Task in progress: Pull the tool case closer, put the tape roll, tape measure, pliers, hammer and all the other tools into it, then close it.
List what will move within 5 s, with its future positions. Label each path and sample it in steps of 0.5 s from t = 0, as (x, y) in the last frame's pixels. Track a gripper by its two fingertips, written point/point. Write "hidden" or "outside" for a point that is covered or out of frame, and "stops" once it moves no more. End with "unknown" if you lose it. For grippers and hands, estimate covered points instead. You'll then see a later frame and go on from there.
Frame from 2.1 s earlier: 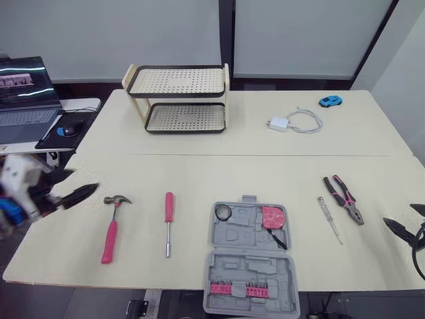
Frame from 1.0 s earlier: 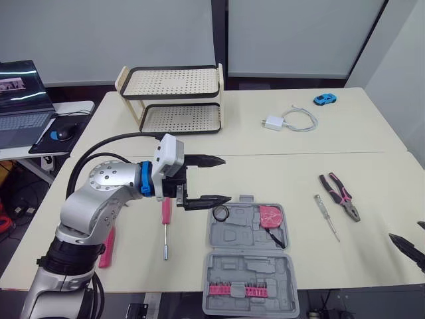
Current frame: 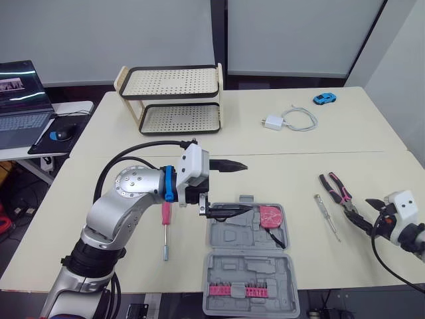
pink and black pliers: (341, 196) (341, 196) (341, 196) (343, 196) (320, 182) (264, 209) (246, 225) (242, 231) (238, 230) stops
left gripper: (248, 167)/(254, 207) (255, 170)/(260, 211) (256, 170)/(260, 211) (256, 169)/(261, 211) (226, 173)/(233, 212) (203, 193)/(205, 232) (196, 203)/(194, 243) (192, 209)/(189, 249) stops
right gripper: (343, 210)/(365, 200) (337, 209)/(359, 201) (336, 205)/(352, 200) (341, 205)/(352, 201) (329, 195)/(337, 188) (280, 218)/(283, 212) (261, 231)/(263, 225) (255, 235)/(256, 229) (251, 234)/(252, 228) stops

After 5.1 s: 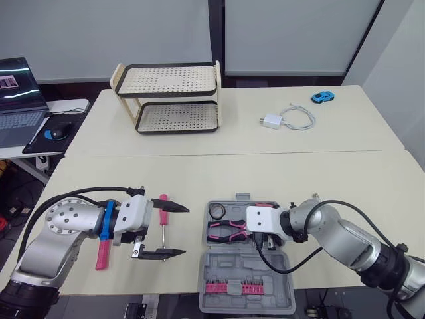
left gripper: (190, 211)/(187, 251) (190, 209)/(187, 249) (197, 211)/(193, 251) (197, 210)/(195, 251) (198, 209)/(195, 249) (192, 208)/(191, 247) (156, 206)/(159, 228) (42, 221)/(50, 233) (18, 228)/(42, 237) (116, 237)/(121, 240) (181, 249)/(181, 251)
right gripper: (248, 235)/(250, 229) (246, 241)/(248, 224) (234, 240)/(239, 209) (235, 224)/(236, 221) (236, 224)/(237, 222) (250, 223)/(251, 221) (301, 225)/(301, 223) (378, 229)/(388, 203) (389, 232)/(400, 204) (333, 235)/(335, 228) (298, 246)/(298, 244)

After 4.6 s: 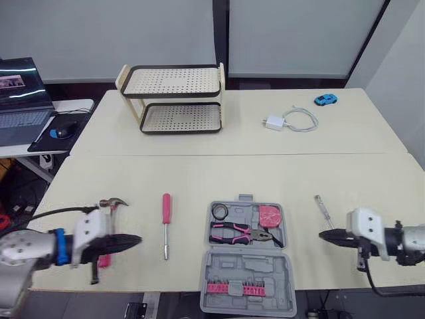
grey tool case: (246, 257) (246, 257) (246, 256) (247, 247) (248, 231) (247, 225) (247, 223) (248, 222) (250, 221) stops
pink and black pliers: (238, 234) (238, 234) (238, 233) (238, 225) (238, 211) (239, 205) (239, 204) (240, 204) (241, 203) stops
black tape roll: (218, 211) (218, 211) (218, 211) (219, 204) (220, 192) (222, 187) (223, 186) (223, 185) (223, 186) stops
pink tape measure: (268, 215) (268, 215) (268, 215) (267, 207) (267, 195) (267, 191) (268, 190) (268, 189) stops
left gripper: (142, 239)/(141, 241) (191, 251)/(191, 253) (207, 247)/(207, 249) (213, 238)/(213, 239) (216, 223)/(216, 224) (216, 215)/(216, 216) (217, 213)/(217, 215) (218, 213)/(218, 214) (219, 213)/(219, 214) stops
right gripper: (318, 235)/(319, 233) (293, 249)/(293, 247) (285, 251)/(285, 249) (279, 240)/(280, 239) (278, 224)/(279, 223) (277, 219)/(278, 218) (277, 218)/(278, 217) (278, 217)/(278, 216) (279, 216)/(280, 215) stops

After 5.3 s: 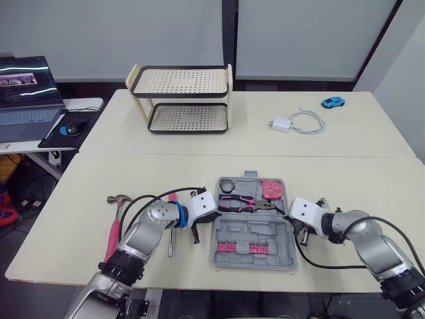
left gripper: (222, 214)/(222, 215) (154, 216)/(155, 217) (86, 218)/(87, 220) (49, 216)/(50, 221) (136, 198)/(137, 220) (224, 180)/(224, 219) (245, 177)/(246, 219) (251, 182)/(254, 224) (259, 183)/(262, 225) (260, 183)/(262, 225) (257, 189)/(259, 231)
right gripper: (283, 218)/(284, 217) (321, 214)/(328, 206) (359, 209)/(373, 195) (388, 209)/(409, 190) (385, 226)/(407, 207) (382, 242)/(406, 225) (354, 232)/(378, 215) (320, 218)/(342, 207) (317, 218)/(339, 208) (316, 218)/(339, 209) (323, 217)/(332, 212)

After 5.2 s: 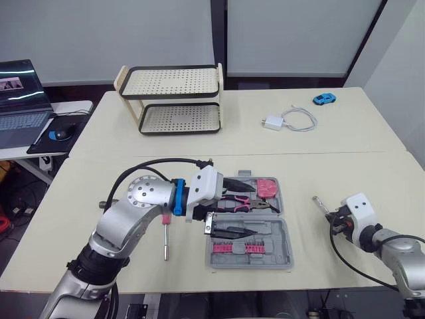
clear tester screwdriver: (328, 215) (296, 208) (258, 223) (250, 227) (242, 226) (239, 225) (237, 222) (237, 219) stops
left gripper: (256, 191)/(258, 233) (217, 197)/(218, 237) (199, 209)/(197, 249) (194, 209)/(194, 247) (190, 211)/(190, 250) (189, 213)/(188, 252) (188, 213)/(187, 251) (188, 213)/(187, 251) (189, 213)/(188, 251) (189, 213)/(188, 251) (185, 209)/(186, 246)
right gripper: (325, 216)/(329, 213) (296, 211)/(298, 205) (258, 226)/(259, 223) (250, 229)/(250, 225) (242, 227)/(243, 224) (240, 227)/(240, 223) (242, 224)/(243, 220) (248, 217)/(248, 213) (248, 212)/(248, 209) (243, 217)/(244, 215) (244, 215)/(245, 212)

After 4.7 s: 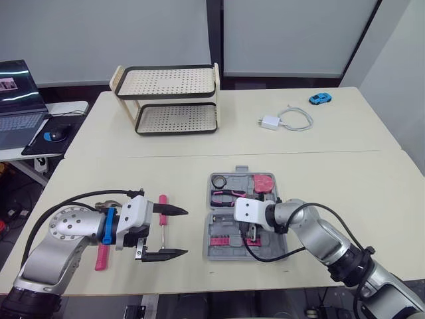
left gripper: (189, 213)/(189, 251) (177, 201)/(180, 236) (103, 191)/(117, 216) (51, 200)/(74, 216) (39, 218)/(66, 228) (28, 237)/(58, 240) (41, 232)/(72, 232) (70, 213)/(101, 212) (90, 217)/(118, 215) (98, 214)/(113, 213) (104, 212)/(109, 212)
right gripper: (241, 219)/(242, 217) (247, 206)/(248, 201) (302, 201)/(310, 182) (320, 202)/(330, 174) (292, 202)/(298, 169) (264, 201)/(266, 165) (246, 203)/(246, 165) (234, 207)/(234, 168) (236, 202)/(240, 164) (238, 201)/(242, 163) (239, 200)/(243, 163)

